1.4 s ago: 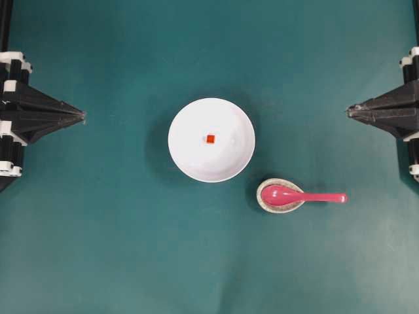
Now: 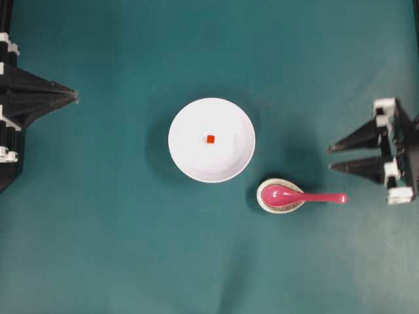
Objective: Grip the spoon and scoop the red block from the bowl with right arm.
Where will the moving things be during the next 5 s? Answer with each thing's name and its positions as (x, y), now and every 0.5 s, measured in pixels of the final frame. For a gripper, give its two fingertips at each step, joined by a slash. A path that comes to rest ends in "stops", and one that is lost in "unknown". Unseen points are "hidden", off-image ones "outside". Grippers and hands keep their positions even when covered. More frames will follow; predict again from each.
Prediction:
pink-red soup spoon: (302, 196) (302, 196) (302, 196) (302, 196) (300, 196) (300, 196) (300, 193) (303, 200) (293, 175) (278, 133) (261, 131)
robot's right gripper: (337, 178)/(332, 143) (332, 201)/(330, 169) (333, 211)/(331, 179) (333, 211)/(331, 180) (329, 211)/(328, 179) (328, 209)/(327, 178) (329, 205)/(328, 182) (334, 210)/(331, 187) (325, 191)/(323, 165) (312, 138)/(311, 112) (266, 137)/(265, 113)

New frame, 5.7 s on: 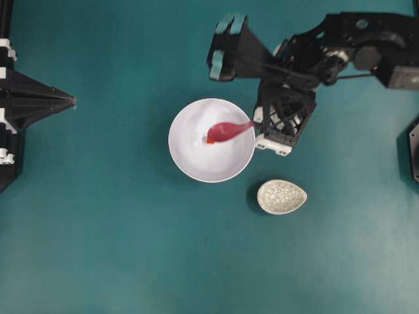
pink-red soup spoon: (238, 128) (238, 136) (238, 138) (233, 138) (228, 140) (223, 142) (225, 145) (227, 148) (226, 146) (225, 145) (231, 139)
small red block: (210, 139) (210, 139) (209, 139) (205, 139) (199, 139) (194, 138) (192, 139) (192, 141) hidden hidden hidden
robot's left gripper: (61, 98)/(61, 104) (61, 98)/(61, 104) (61, 97)/(61, 104) (61, 98)/(61, 104) (61, 98)/(61, 104) (56, 96)/(56, 103) stops
robot's right gripper: (258, 135)/(263, 111) (256, 142)/(261, 119) (256, 146)/(260, 123) (244, 145)/(249, 123) (231, 144)/(236, 121) (235, 153)/(239, 130) (242, 161)/(247, 139) (245, 163)/(250, 142) (243, 162)/(247, 141) (244, 161)/(248, 139) (251, 147)/(257, 124)

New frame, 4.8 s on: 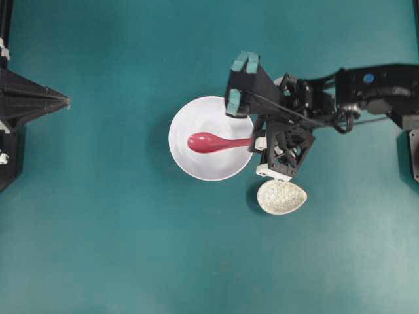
pink-red soup spoon: (227, 143) (237, 134) (245, 146) (239, 145) (234, 144) (228, 143) (215, 140) (207, 132) (210, 130) (220, 134) (231, 139)
small red block: hidden (218, 146) (219, 145) (213, 144) (207, 143) (202, 142) (189, 135) (180, 125) (182, 122) (192, 129) (203, 136)
white bowl: (212, 139) (212, 139) (212, 139) (212, 139) (212, 139) (212, 139) (211, 138) (205, 134) (204, 134) (207, 138) (210, 141)
robot's right gripper: (247, 157)/(252, 134) (255, 145)/(262, 122) (264, 156)/(272, 134) (257, 157)/(265, 136) (246, 146)/(254, 125) (243, 153)/(250, 132) (234, 151)/(240, 130) (224, 145)/(231, 124) (228, 140)/(234, 119) (231, 144)/(237, 123) (247, 154)/(252, 132)

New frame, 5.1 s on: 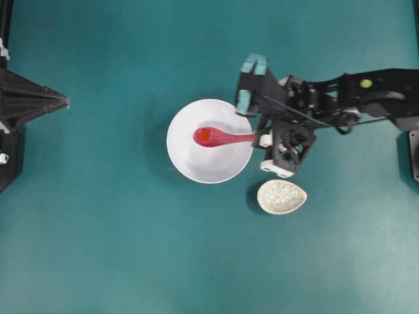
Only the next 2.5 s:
pink-red soup spoon: (232, 137) (232, 126) (228, 119) (231, 117) (234, 116) (235, 116)
small red block: (205, 134) (204, 122) (199, 115) (202, 114) (205, 113) (206, 114)
robot's right gripper: (251, 153)/(256, 131) (258, 145)/(263, 122) (253, 137)/(257, 112) (257, 137)/(261, 111) (261, 136)/(265, 110) (263, 136)/(267, 110)

